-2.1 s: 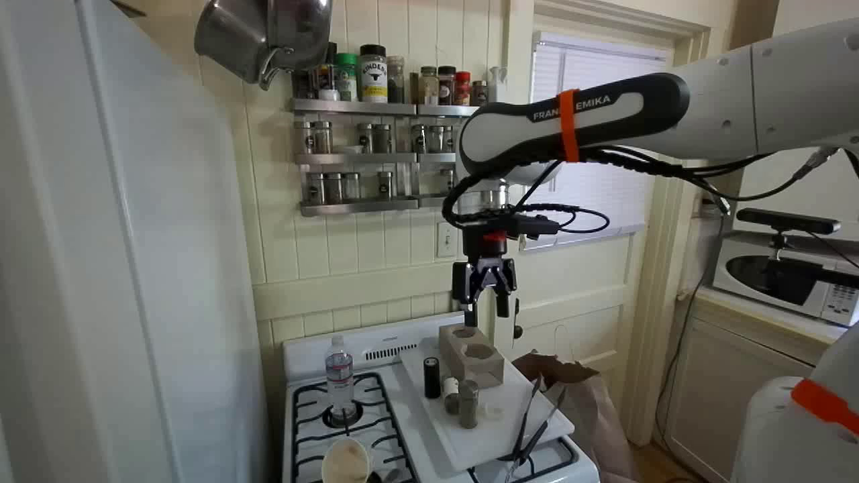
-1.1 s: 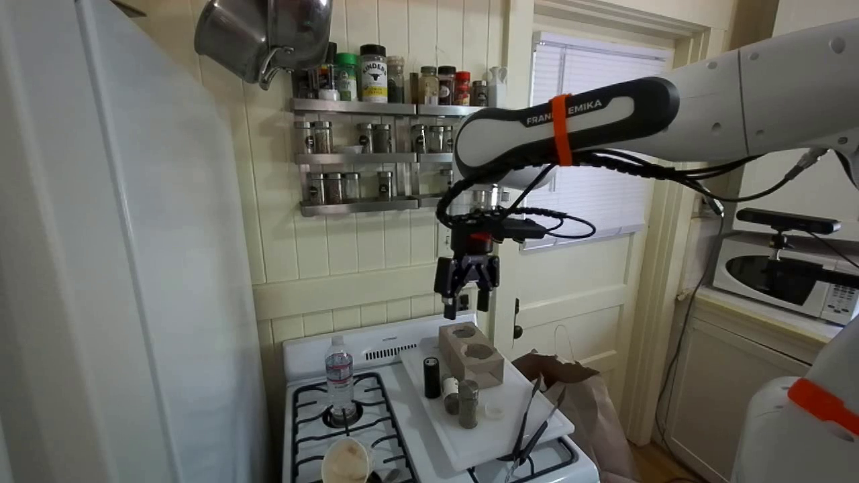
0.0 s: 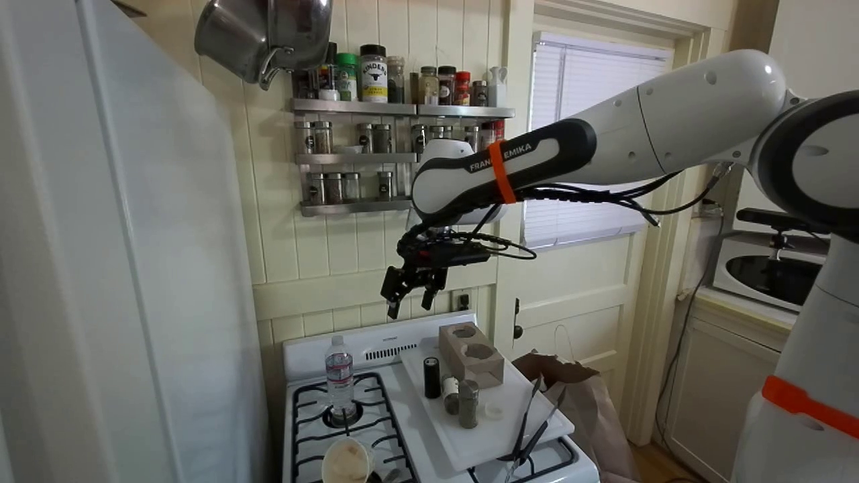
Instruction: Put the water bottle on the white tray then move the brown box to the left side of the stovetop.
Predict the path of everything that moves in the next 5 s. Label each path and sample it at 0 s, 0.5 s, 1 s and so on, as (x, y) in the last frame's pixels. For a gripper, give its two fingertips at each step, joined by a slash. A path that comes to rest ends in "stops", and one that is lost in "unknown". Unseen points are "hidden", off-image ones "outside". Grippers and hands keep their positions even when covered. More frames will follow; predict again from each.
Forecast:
gripper: (425, 309)/(394, 318) (415, 303)/(384, 312) (382, 308)/(350, 317) (374, 298)/(341, 304) (358, 313)/(326, 322) (357, 321)/(325, 332) (360, 335)/(329, 347) (348, 335)/(321, 344) (334, 336)/(326, 338) (338, 332)/(330, 335) (349, 332)/(321, 341)

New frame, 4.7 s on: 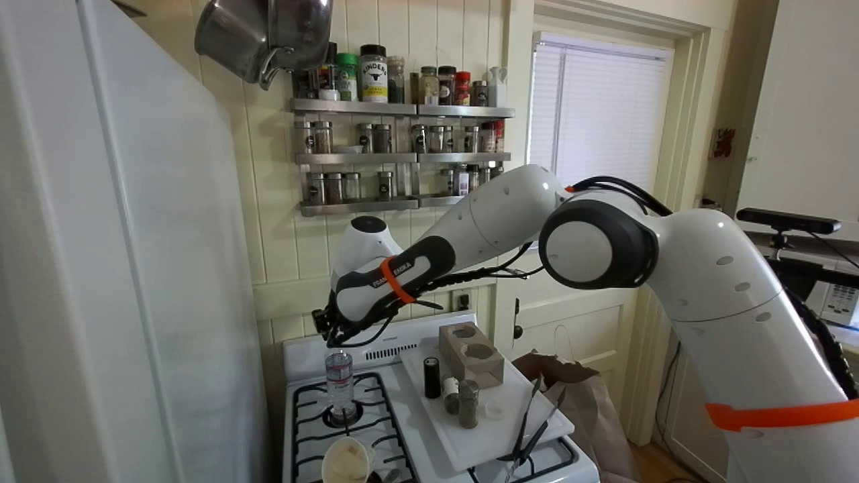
clear plastic water bottle: (340, 377) (340, 377) (340, 377) (338, 376) (337, 376) (337, 375) (339, 376) (340, 377) (340, 377) (340, 372) (352, 337)

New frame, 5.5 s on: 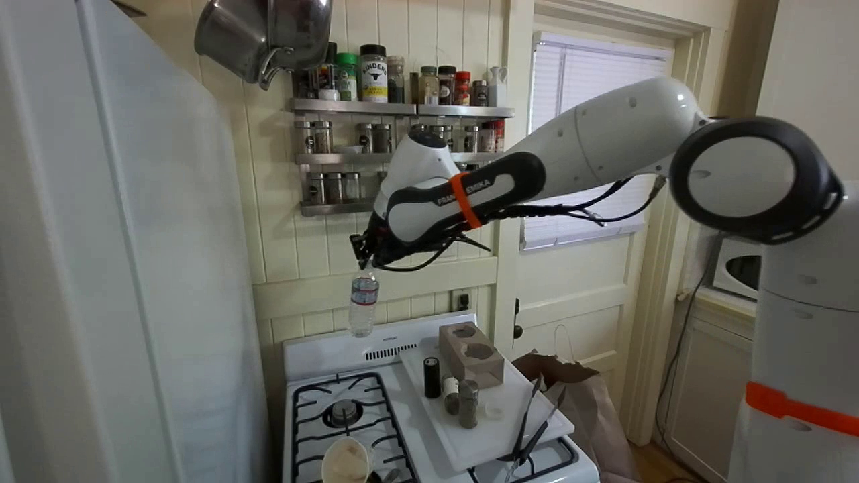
clear plastic water bottle: (364, 299) (416, 308) (469, 317) (496, 330) (506, 344) (507, 353) (502, 357) stops
gripper: (373, 266)/(362, 267) (434, 262)/(423, 261) (489, 279)/(476, 276) (525, 292)/(511, 290) (524, 301)/(510, 300) (518, 318)/(504, 318) (513, 321)/(501, 321) (501, 324)/(489, 324) (502, 307)/(472, 305) (487, 269)/(450, 262) (485, 273)/(448, 267)

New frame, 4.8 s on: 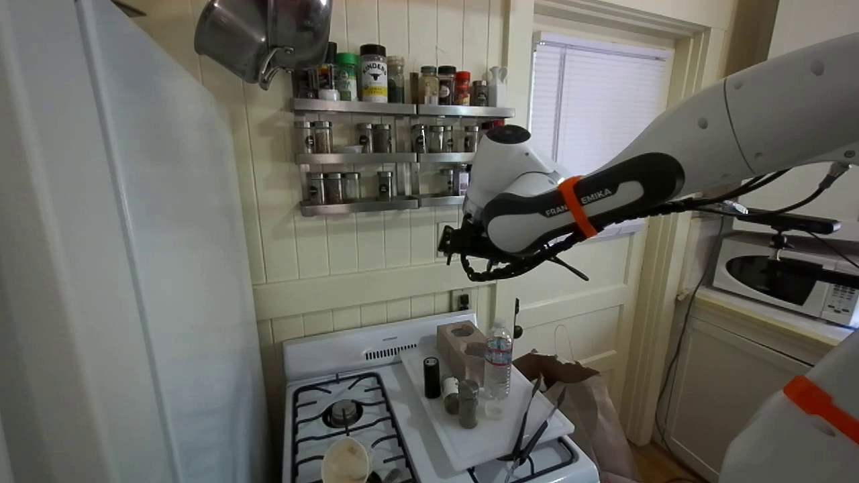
brown tissue box: (467, 354) (467, 354) (467, 354) (467, 354) (467, 354) (468, 353) (471, 348) (466, 337) (446, 316) (426, 294) (405, 282)
gripper: (487, 269)/(450, 263) (466, 302)/(431, 297) (464, 313)/(434, 315) (466, 315)/(436, 317) (463, 326)/(434, 328) (457, 328)/(429, 330) (448, 339)/(432, 341) (454, 320)/(452, 320) (451, 280)/(449, 280) (411, 264)/(409, 264) (368, 264)/(366, 265)

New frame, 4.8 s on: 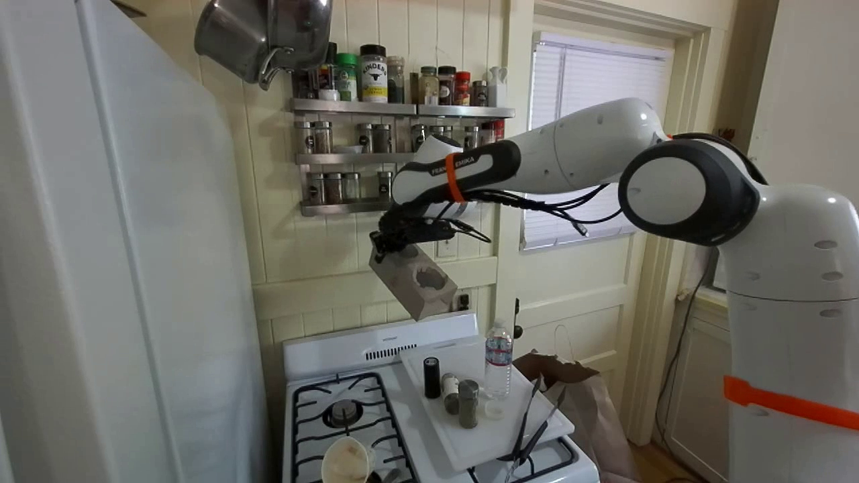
brown tissue box: (413, 280) (392, 284) (371, 287) (360, 292) (342, 321) (349, 357) (356, 373) (357, 380) (356, 385) stops
gripper: (381, 262)/(379, 262) (367, 264)/(365, 264) (344, 275)/(343, 276) (330, 286)/(329, 287) (314, 317)/(314, 318) (316, 376)/(317, 377) (332, 386)/(333, 388) (320, 398)/(320, 400) (329, 404)/(330, 407) (326, 368)/(327, 384) (320, 318)/(322, 340)

